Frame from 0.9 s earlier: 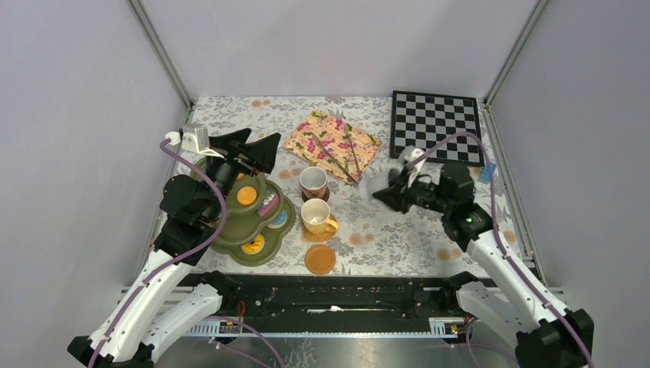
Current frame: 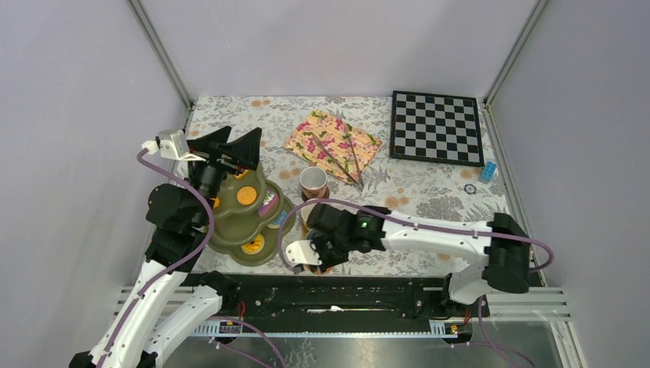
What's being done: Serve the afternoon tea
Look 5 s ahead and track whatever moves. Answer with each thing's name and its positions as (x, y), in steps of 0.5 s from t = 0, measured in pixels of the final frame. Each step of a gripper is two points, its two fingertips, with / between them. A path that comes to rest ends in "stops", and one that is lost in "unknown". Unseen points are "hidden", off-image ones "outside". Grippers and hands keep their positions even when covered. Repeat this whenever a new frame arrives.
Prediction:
robot's left gripper: (231, 125)/(259, 126) (229, 125)/(258, 127) (229, 125)/(258, 127) (230, 125)/(258, 127) (230, 125)/(258, 127) (230, 125)/(258, 127) (230, 125)/(258, 127) (231, 125)/(259, 127) (231, 125)/(259, 127) (237, 125)/(265, 127) (229, 98)/(259, 98)
robot's right gripper: (323, 263)/(321, 259) (320, 269)/(319, 265) (319, 268)/(317, 265) (320, 270)/(318, 267) (321, 270)/(319, 267) (318, 269)/(317, 266) (319, 267)/(317, 264) (323, 270)/(318, 261) (325, 273)/(317, 254) (324, 265)/(317, 231) (390, 150)/(431, 139)

